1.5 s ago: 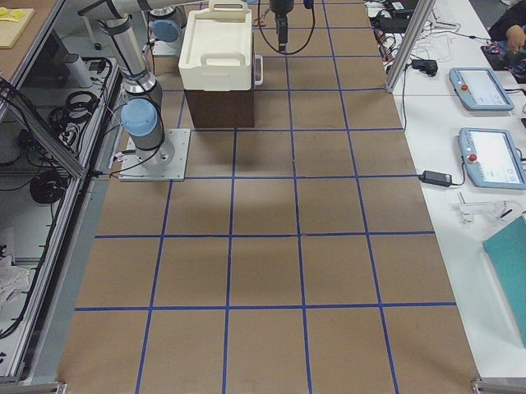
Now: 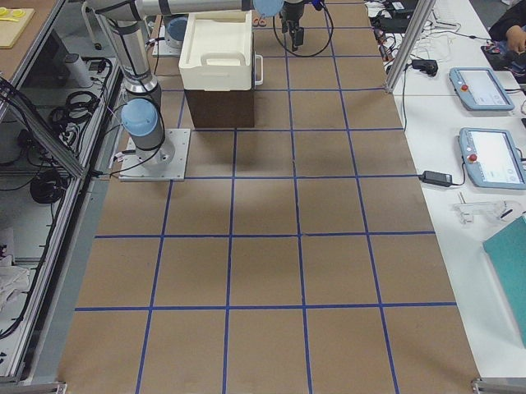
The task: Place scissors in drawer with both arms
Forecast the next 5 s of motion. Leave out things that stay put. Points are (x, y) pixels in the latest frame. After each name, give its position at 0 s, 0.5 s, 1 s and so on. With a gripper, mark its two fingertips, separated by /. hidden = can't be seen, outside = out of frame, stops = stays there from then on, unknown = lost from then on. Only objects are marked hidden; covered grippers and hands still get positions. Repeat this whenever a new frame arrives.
wooden drawer with white handle: (233, 74) (233, 74) (233, 74) (233, 74) (233, 74) (233, 74) (233, 74) (234, 74) (238, 73) (245, 73) (254, 72)
robot's left gripper: outside outside outside (274, 2)/outside (270, 11)/(255, 8) (269, 15)/(254, 11) (270, 16)/(255, 12) (270, 16)/(256, 13) stops
robot's right gripper: (285, 33)/(294, 50) (275, 36)/(292, 49) (264, 43)/(284, 54) (263, 56)/(283, 61) (262, 63)/(279, 68) (259, 67)/(276, 72) (256, 71)/(272, 75) (259, 74)/(272, 77) (264, 74)/(275, 76) (272, 72)/(283, 74) (279, 72)/(290, 74)

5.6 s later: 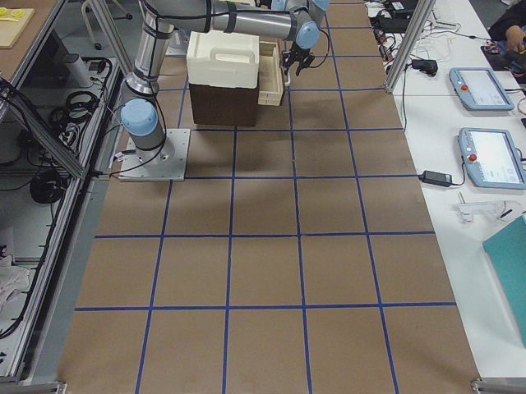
orange-handled scissors: hidden hidden hidden hidden (274, 5) hidden hidden hidden hidden hidden (289, 31)
wooden drawer with white handle: (261, 72) (267, 74) (272, 75) stops
robot's left gripper: (268, 17)/(261, 15) (268, 16)/(263, 14) (268, 14)/(264, 13) (272, 10)/(268, 9) (277, 2)/(273, 1) outside outside outside (291, 3)/(286, 4) (289, 17)/(284, 18) (287, 28)/(281, 29)
robot's right gripper: (287, 74)/(298, 75) (293, 76)/(304, 76) (298, 78)/(309, 78) (303, 78)/(314, 77) (302, 75)/(317, 74) (301, 66)/(321, 65) (297, 48)/(319, 46) (276, 38)/(299, 39) (268, 34)/(286, 43) (272, 34)/(282, 49) (270, 36)/(275, 52)

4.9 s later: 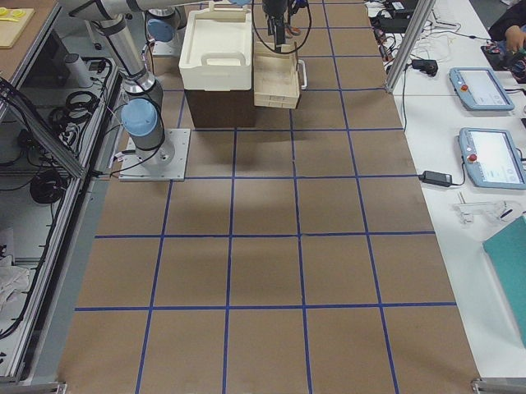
orange-handled scissors: (290, 28) (285, 44) (280, 59) (276, 70) (274, 74) stops
robot's left gripper: (288, 25)/(282, 26) (285, 42)/(279, 43) (279, 56)/(274, 56) (275, 65)/(269, 65) (273, 69)/(267, 70) (275, 68)/(265, 69) (287, 52)/(272, 55) (300, 21)/(288, 26) outside/(290, 3) outside outside
robot's right gripper: (271, 36)/(277, 52) (270, 35)/(272, 51) (270, 35)/(272, 51) (270, 36)/(271, 52) (270, 36)/(271, 52) (270, 37)/(271, 52) (270, 37)/(271, 52) (268, 41)/(269, 57) (269, 43)/(269, 59) (272, 44)/(270, 60) (274, 48)/(271, 63)

